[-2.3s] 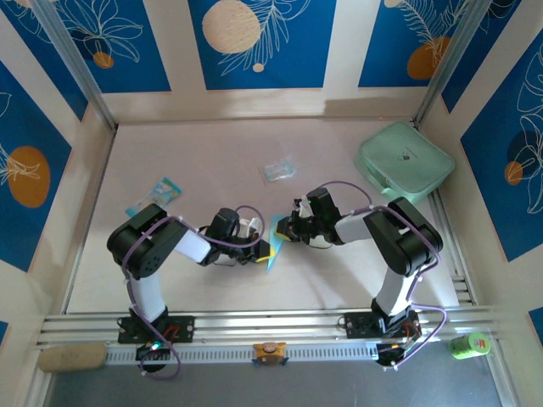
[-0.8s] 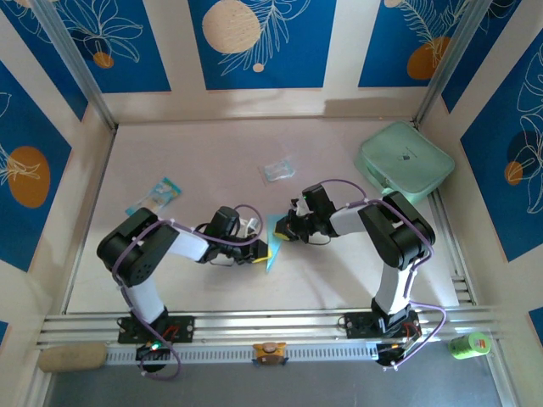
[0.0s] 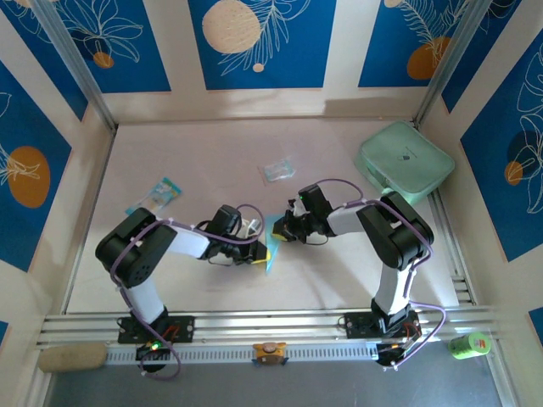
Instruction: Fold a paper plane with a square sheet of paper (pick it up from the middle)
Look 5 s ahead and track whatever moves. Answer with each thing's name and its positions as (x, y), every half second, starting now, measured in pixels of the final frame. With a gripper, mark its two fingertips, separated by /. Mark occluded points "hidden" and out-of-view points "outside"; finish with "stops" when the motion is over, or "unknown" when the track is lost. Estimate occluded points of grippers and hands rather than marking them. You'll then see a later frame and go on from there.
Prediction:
robot's left gripper: (269, 259)/(269, 259) (268, 264)/(268, 264) (268, 266)/(268, 266) (268, 270)/(268, 270) (269, 271)/(269, 271) (269, 272)/(269, 272) (268, 279)/(268, 279) (268, 270)/(268, 270) (280, 251)/(280, 251) (279, 253)/(279, 253) (277, 259)/(277, 259)

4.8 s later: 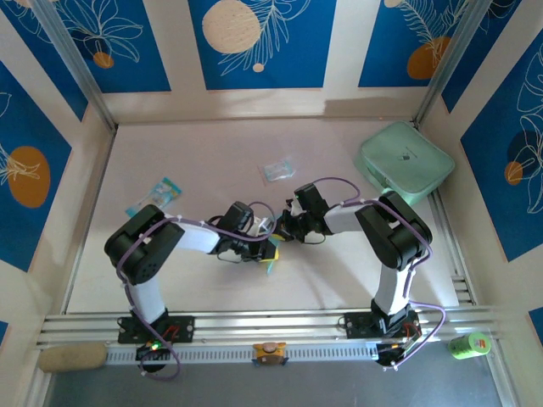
light blue paper plane: (273, 236) (273, 236) (273, 236) (273, 236) (273, 237) (274, 243) stops
robot's left gripper: (277, 258)/(277, 258) (274, 265)/(274, 265) (270, 276)/(270, 276) (270, 257)/(270, 257) (274, 250)/(274, 250) (273, 253)/(273, 253) (270, 263)/(270, 263) stops
robot's right gripper: (272, 234)/(273, 234) (272, 234)/(273, 234) (272, 234)/(273, 234) (272, 234)/(272, 234) (271, 234)/(272, 234) (275, 234)/(276, 235) (280, 238)/(281, 239) (272, 243)/(273, 243) (278, 238)/(279, 239) (283, 232)/(284, 232) (290, 226)/(291, 226)

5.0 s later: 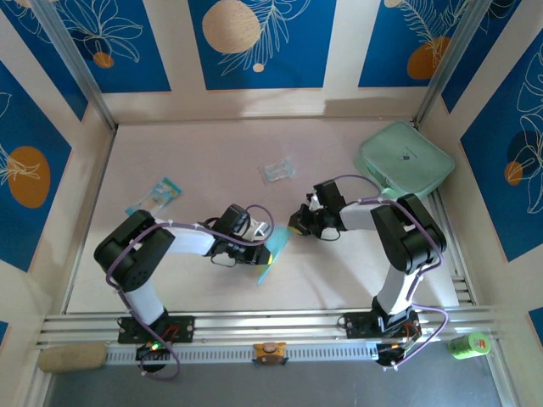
robot's left gripper: (270, 263)/(270, 263) (270, 263)/(270, 263) (270, 263)/(270, 263) (266, 268)/(266, 268) (265, 272)/(265, 272) (265, 272)/(265, 272) (266, 272)/(266, 272) (266, 272)/(266, 272) (266, 271)/(266, 271) (263, 272)/(263, 272) (268, 260)/(268, 260)
robot's right gripper: (290, 226)/(291, 226) (297, 214)/(299, 215) (275, 245)/(275, 245) (276, 245)/(276, 245) (275, 245)/(276, 246) (267, 256)/(267, 256) (275, 246)/(275, 246) (268, 259)/(268, 259) (274, 251)/(274, 251) (281, 239)/(281, 239) (270, 254)/(270, 254)

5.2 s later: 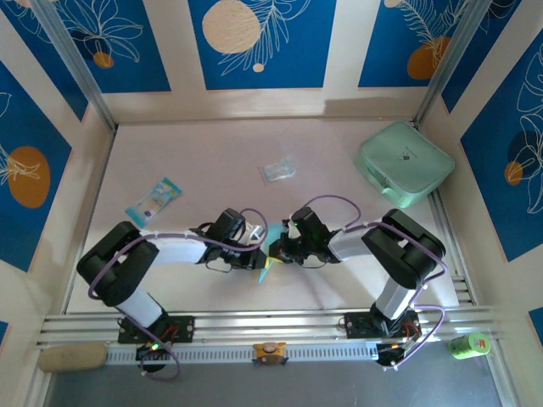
robot's left gripper: (267, 266)/(267, 266) (267, 269)/(267, 269) (269, 269)/(269, 269) (269, 269)/(269, 269) (269, 269)/(269, 269) (269, 269)/(269, 269) (269, 268)/(269, 268) (268, 269)/(268, 269) (278, 254)/(278, 254) (277, 261)/(277, 261) (271, 266)/(271, 266)
robot's right gripper: (269, 254)/(269, 254) (269, 254)/(269, 254) (277, 246)/(277, 246) (286, 231)/(287, 231) (293, 226)/(294, 226) (294, 212)/(296, 212) (280, 234)/(281, 234) (284, 240)/(284, 241) stops

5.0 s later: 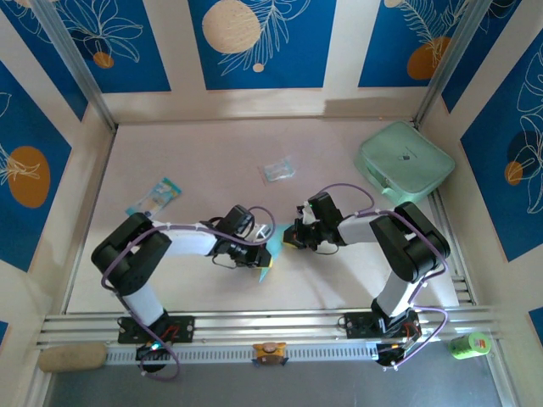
light blue paper plane: (276, 244) (276, 244) (276, 244) (276, 244) (276, 244) (276, 244) (270, 241) (260, 237) (249, 233) (250, 234) (254, 236)
robot's left gripper: (271, 266)/(271, 266) (268, 269)/(268, 269) (257, 253)/(262, 253) (261, 255)/(265, 254) (264, 257)/(267, 256) (267, 258)/(270, 257) (270, 257)/(271, 257) (254, 241)/(254, 241) (245, 245)/(245, 245) (249, 248)/(249, 248) (249, 249)/(250, 249)
robot's right gripper: (284, 240)/(284, 240) (283, 239)/(283, 239) (289, 245)/(292, 247) (285, 252)/(288, 254) (282, 255)/(285, 257) (280, 256)/(283, 257) (279, 256)/(281, 257) (285, 250)/(288, 251) (282, 246)/(286, 248) (263, 233)/(270, 237) (261, 233)/(264, 235)

